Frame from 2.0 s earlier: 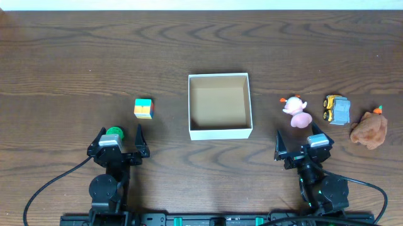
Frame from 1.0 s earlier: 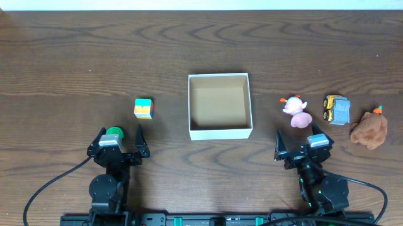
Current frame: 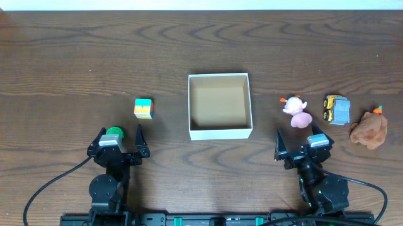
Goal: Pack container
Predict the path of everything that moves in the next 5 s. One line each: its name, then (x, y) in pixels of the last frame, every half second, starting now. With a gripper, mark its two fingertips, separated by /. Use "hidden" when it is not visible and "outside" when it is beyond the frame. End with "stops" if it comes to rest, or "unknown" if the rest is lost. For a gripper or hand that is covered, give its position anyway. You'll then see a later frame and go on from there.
robot's left gripper: (105, 128)/(138, 126) (105, 128)/(138, 126) (105, 128)/(138, 126) (105, 128)/(138, 126) (97, 127)/(131, 121) (92, 108)/(128, 101) stops
robot's right gripper: (277, 130)/(310, 124) (277, 130)/(310, 124) (277, 130)/(310, 124) (277, 130)/(310, 124) (307, 124)/(344, 129) (338, 98)/(374, 111) (335, 103)/(367, 113) (329, 106)/(356, 113) (332, 102)/(355, 108) (329, 102)/(352, 107) (329, 102)/(346, 106)

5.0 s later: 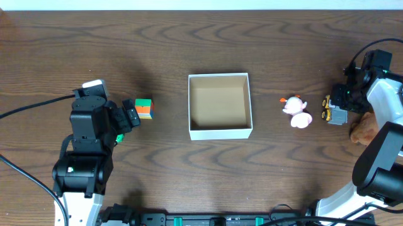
yellow and grey toy truck: (335, 109) (321, 92) (308, 75) (246, 67) (237, 92) (233, 103) stops
brown plush with orange top: (370, 129) (370, 129) (370, 129) (370, 129) (370, 129) (370, 129) (370, 129) (370, 129) (370, 129) (369, 129) (355, 119)
robot's right gripper: (329, 102)/(346, 106) (331, 103)/(344, 106) (315, 93)/(328, 95) (239, 65)/(253, 64) (225, 96)/(238, 97) (225, 94)/(249, 96) (225, 87)/(255, 86) (343, 80)/(374, 101) (372, 121)/(395, 146) (362, 126)/(381, 146) (355, 126)/(360, 131)

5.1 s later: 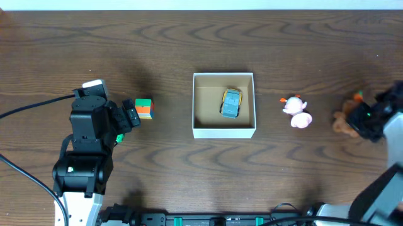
yellow and grey toy truck: (231, 103) (231, 103) (231, 103) hidden (239, 95) hidden (239, 95) stops
brown plush with orange top: (351, 116) (278, 83) (225, 89) (215, 97) (211, 102) stops
pink duck figure: (297, 112) (297, 112) (297, 112) (297, 112) (297, 112) (297, 112) (297, 112) (297, 112) (289, 110) (269, 107) (249, 104)
robot's right gripper: (347, 119)/(353, 124) (266, 93)/(273, 93) (224, 92)/(231, 92) (212, 107)/(218, 108) (204, 107)/(225, 109) (205, 92)/(236, 90) (294, 75)/(330, 84) (286, 113)/(316, 119) (293, 119)/(299, 120) (295, 108)/(295, 108) (253, 97)/(253, 97)

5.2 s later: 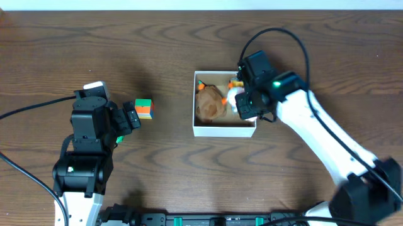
pink duck figure: (241, 103) (243, 107) (246, 111) stops
multicolored puzzle cube: (144, 109) (144, 109) (144, 109) (144, 109) (144, 109) (144, 109) (144, 109) (145, 109) hidden hidden (225, 120)
robot's left gripper: (93, 111)/(128, 104) (93, 111)/(128, 104) (96, 116)/(131, 109) (108, 94)/(141, 91) (121, 105)/(150, 102) (130, 109)/(158, 108) (136, 108)/(153, 107) (138, 108)/(151, 108) (159, 69)/(175, 71) (218, 93)/(232, 101) (226, 111)/(238, 120)
robot's right gripper: (247, 107)/(247, 107) (231, 115)/(257, 109) (272, 70)/(307, 73) (311, 94)/(344, 106) (309, 100)/(340, 111) stops

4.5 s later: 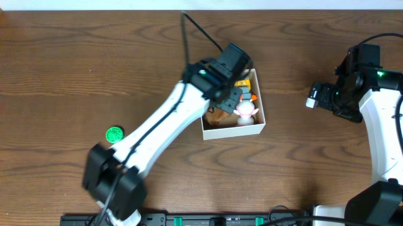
round green toy: (115, 134) (115, 134) (115, 134) (115, 134) (115, 134) (115, 134) (116, 132) (119, 128) (122, 123) hidden hidden
robot's left gripper: (218, 93)/(232, 101) (226, 111)/(238, 120) (209, 107)/(235, 122) (102, 79)/(140, 74) (94, 121)/(123, 107) (101, 136)/(127, 122) (107, 140)/(129, 129) (112, 139)/(125, 133) (116, 125)/(129, 120) (191, 90)/(206, 93) (204, 107)/(221, 113)

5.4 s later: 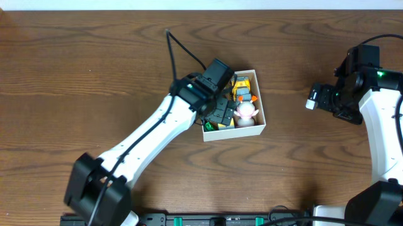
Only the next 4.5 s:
robot's left gripper: (197, 102)/(226, 113) (125, 74)/(160, 71) (85, 94)/(121, 84) (90, 149)/(128, 145) (96, 156)/(133, 157) stops
robot's right gripper: (308, 104)/(339, 115) (281, 79)/(314, 83) (287, 78)/(322, 82) (301, 132)/(336, 140) (299, 144)/(331, 154) (299, 145)/(330, 156) (297, 140)/(332, 140) (283, 127)/(317, 122) (280, 130)/(313, 124) (280, 130)/(313, 124)

